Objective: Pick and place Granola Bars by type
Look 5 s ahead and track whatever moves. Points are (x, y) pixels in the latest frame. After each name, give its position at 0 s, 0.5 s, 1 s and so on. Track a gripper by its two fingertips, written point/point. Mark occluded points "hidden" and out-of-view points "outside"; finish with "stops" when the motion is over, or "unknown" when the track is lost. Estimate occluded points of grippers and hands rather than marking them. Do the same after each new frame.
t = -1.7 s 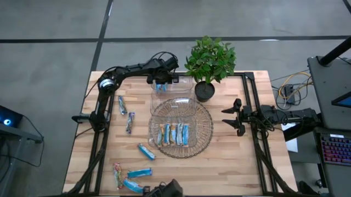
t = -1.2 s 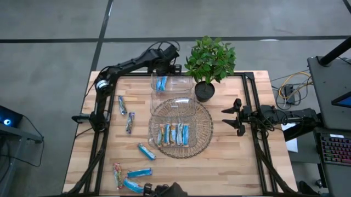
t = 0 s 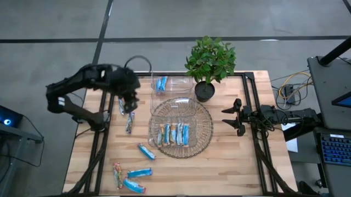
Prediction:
blue granola bar: (146, 152) (146, 152) (146, 152) (146, 152) (146, 152) (146, 152) (146, 152) (145, 154) (144, 157) stops
robot's left gripper: (136, 93)/(138, 98) (131, 118)/(130, 123) (138, 137)/(137, 143) (133, 151)/(130, 157) (137, 149)/(134, 157) (140, 145)/(136, 153) (143, 146)/(139, 154) (142, 149)/(139, 153) (140, 154)/(140, 154) (140, 155)/(140, 155) (140, 158)/(140, 158)

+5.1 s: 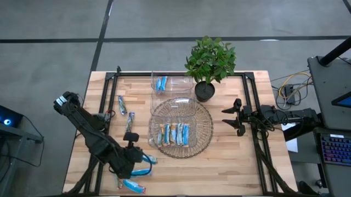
blue granola bar: (146, 158) (159, 130) (172, 102) (176, 83) (177, 78) (171, 81) (171, 82) stops
robot's left gripper: (140, 157)/(140, 157) (151, 139)/(151, 139) (168, 110)/(168, 110) (176, 84)/(176, 84) (175, 81)/(175, 81) (169, 84)/(169, 84) (169, 83)/(169, 83) (170, 79)/(174, 78) (176, 65)/(180, 64) (165, 63)/(169, 64) (154, 84)/(156, 88)

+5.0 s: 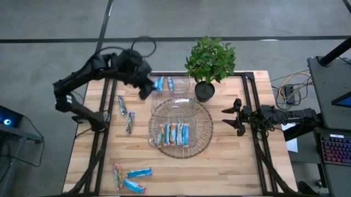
blue granola bar with pink end: (134, 186) (134, 186) (134, 186) (134, 186) (134, 186) (134, 186) (134, 186) (135, 186) (135, 185) (141, 177) (146, 152)
robot's left gripper: (154, 84)/(156, 88) (145, 115)/(144, 121) (138, 138)/(135, 144) (136, 152)/(130, 162) (137, 172)/(131, 181) (134, 179)/(129, 188) (134, 179)/(128, 188) (135, 181)/(130, 188) (133, 182)/(132, 185) (138, 181)/(138, 181) (142, 160)/(142, 160)

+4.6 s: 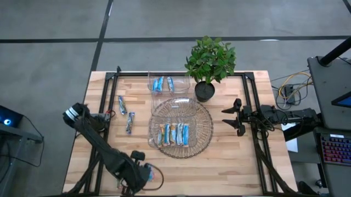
blue granola bar with pink end: (143, 175) (147, 146) (151, 118) (157, 100) (164, 89) (171, 79) (173, 78) (173, 81) stops
robot's left gripper: (140, 177)/(139, 178) (143, 151)/(143, 152) (146, 116)/(147, 116) (156, 93)/(156, 93) (166, 77)/(166, 77) (172, 76)/(172, 76) (176, 78)/(176, 78) (176, 82)/(176, 82) (175, 85)/(176, 85) (175, 84)/(178, 83) (173, 82)/(178, 82)

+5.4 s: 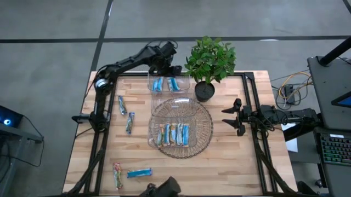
robot's left gripper: (169, 77)/(174, 77) (163, 74)/(168, 75) (150, 96)/(154, 97) (142, 124)/(143, 128) (125, 148)/(121, 154) (113, 161)/(107, 165) (115, 163)/(106, 168) (119, 164)/(110, 168) (120, 169)/(111, 174) (120, 169)/(112, 174) (116, 172)/(116, 172)

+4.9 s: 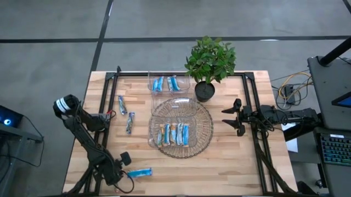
green and red granola bar: (116, 178) (127, 167) (138, 155) (147, 138) (156, 118) (163, 102) hidden hidden hidden hidden (166, 83)
robot's left gripper: (117, 172)/(116, 172) (117, 169)/(117, 169) (133, 157)/(133, 157) (149, 128)/(149, 128) (150, 123)/(150, 123) (158, 97)/(158, 97) (163, 72)/(163, 72) (167, 78)/(167, 78) (165, 81)/(165, 81) (165, 83)/(165, 83) (164, 86)/(165, 86)

